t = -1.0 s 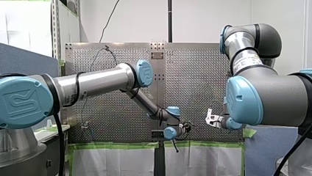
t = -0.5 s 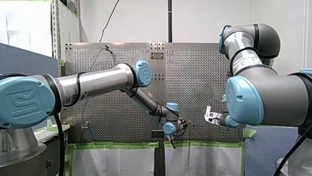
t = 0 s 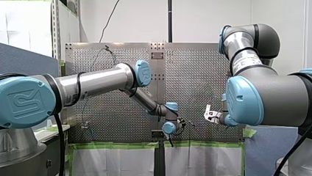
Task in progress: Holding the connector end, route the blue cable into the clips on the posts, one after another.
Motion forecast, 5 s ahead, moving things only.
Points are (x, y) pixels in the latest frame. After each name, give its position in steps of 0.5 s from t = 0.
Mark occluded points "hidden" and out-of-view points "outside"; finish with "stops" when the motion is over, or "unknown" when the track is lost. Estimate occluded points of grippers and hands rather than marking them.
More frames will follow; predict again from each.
robot's left gripper: (184, 122) (183, 118) (184, 118) (182, 122) (186, 122) (190, 124) (193, 126) stops

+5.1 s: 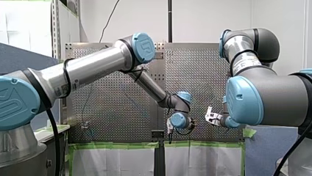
robot's left gripper: (192, 124) (187, 114) (184, 111) (178, 101) (172, 90) (168, 82) (162, 78) (155, 82) (147, 95) stops
robot's right gripper: (213, 121) (212, 121) (212, 121) (212, 121) (212, 121) (211, 121) (211, 121) (215, 118) (220, 111) (221, 103) (221, 103)

